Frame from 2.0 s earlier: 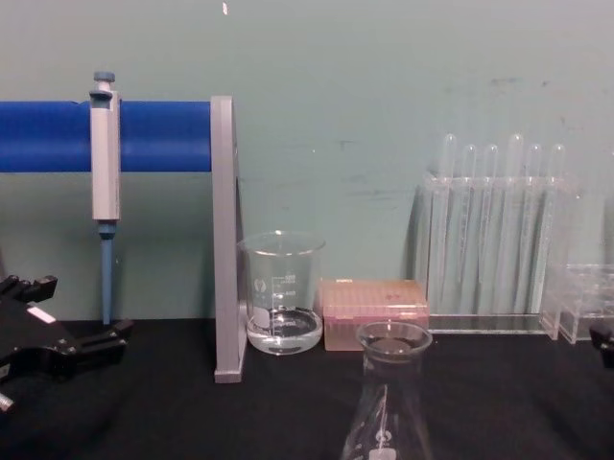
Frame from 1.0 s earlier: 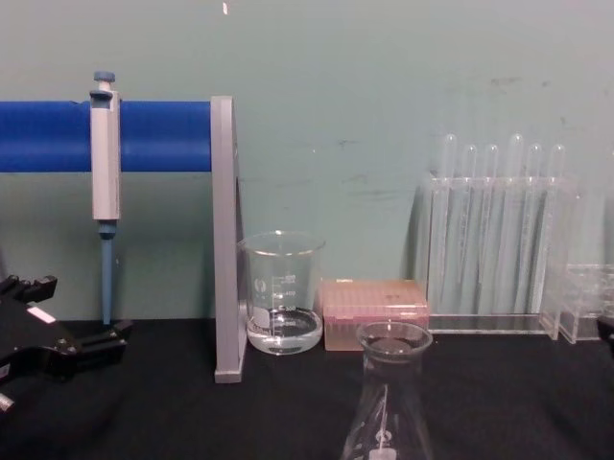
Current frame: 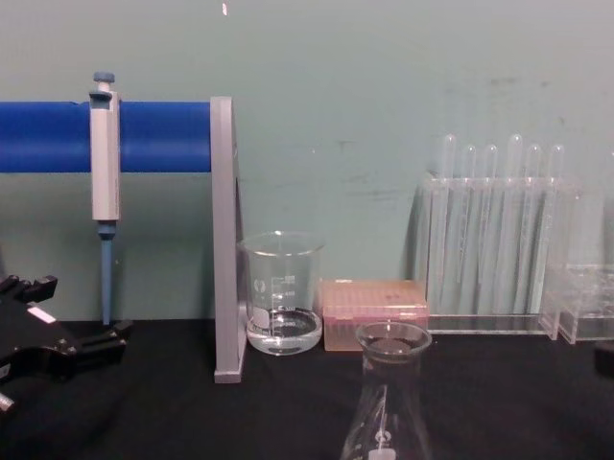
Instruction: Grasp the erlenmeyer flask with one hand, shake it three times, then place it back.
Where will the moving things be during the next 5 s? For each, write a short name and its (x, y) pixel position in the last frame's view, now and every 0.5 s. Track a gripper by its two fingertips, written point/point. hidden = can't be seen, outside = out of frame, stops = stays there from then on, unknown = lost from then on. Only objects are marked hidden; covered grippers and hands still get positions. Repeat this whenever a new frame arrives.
robot's right gripper: (603, 353)/outside (536, 388)/(576, 325) (469, 398)/(505, 330) (423, 402)/(457, 335) (395, 396)/(429, 332) (366, 393)/(402, 332) (357, 394)/(393, 336) (357, 394)/(394, 336) (358, 394)/(394, 337) (358, 394)/(395, 336) (363, 381)/(386, 345)

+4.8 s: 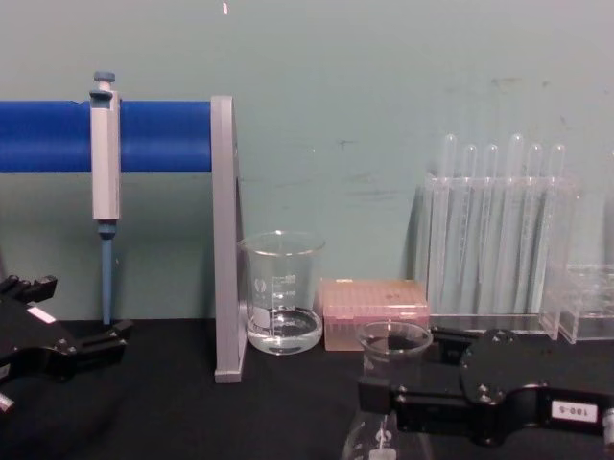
glass erlenmeyer flask: (388, 441) (388, 440) (397, 404) (411, 344) (424, 285) (426, 259) (419, 257) (335, 280) (275, 290) (407, 231) (565, 206)
robot's right gripper: (360, 387)/(390, 340) (367, 376)/(384, 350) (367, 376)/(384, 350) (374, 351)/(390, 327) (406, 206)/(427, 191) (445, 162)/(468, 150) (433, 166)/(454, 153) (304, 188)/(323, 169) (241, 194)/(261, 171) (396, 138)/(419, 122) (603, 119)/outside

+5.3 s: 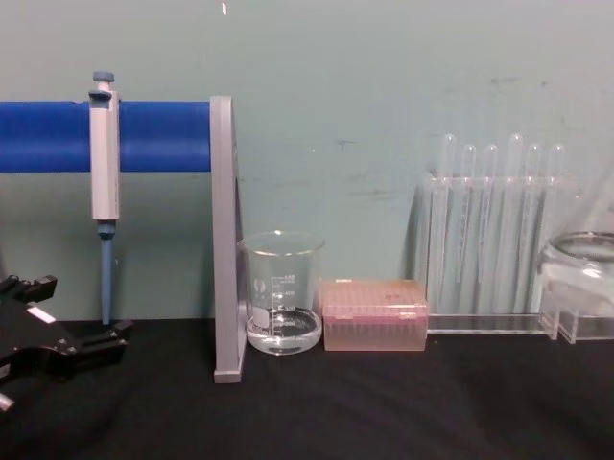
glass erlenmeyer flask: (604, 213) (489, 246) (349, 281) (363, 267) (476, 261) (589, 255) (515, 259) (394, 264) (364, 270) (361, 290) (368, 330)
robot's right gripper: outside (491, 157)/(515, 143) (344, 180)/(366, 161) (356, 171)/(379, 152) (542, 140)/(567, 127) outside (554, 156)/(578, 143) (375, 165)/(397, 149) (354, 169)/(376, 152) (353, 180)/(375, 162) (359, 214)/(379, 195)

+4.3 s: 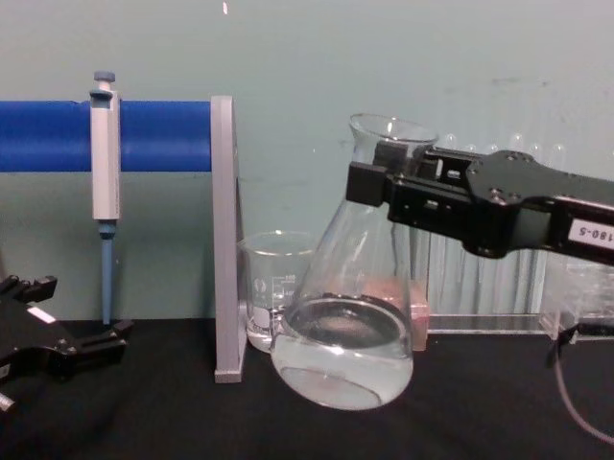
glass erlenmeyer flask: (359, 274) (365, 314) (372, 354) (377, 393) (375, 429) (372, 441) (370, 450) (370, 454) stops
robot's right gripper: (353, 173)/(375, 156) (356, 197)/(377, 178) (363, 248)/(382, 226) (366, 306)/(383, 282) (364, 348)/(379, 322) (358, 368)/(373, 340) (352, 383)/(367, 354) (351, 388)/(365, 359) (352, 394)/(366, 366) stops

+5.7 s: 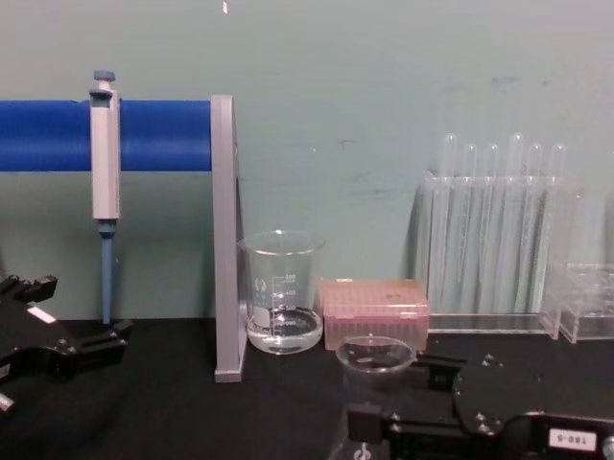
robot's right gripper: (349, 411)/(371, 368) (346, 419)/(377, 356) (346, 417)/(377, 354) (356, 437)/(385, 372) (443, 458)/(469, 398) (524, 324)/(572, 297) (508, 280)/(573, 259) (504, 339)/(571, 317) (506, 350)/(573, 327) stops

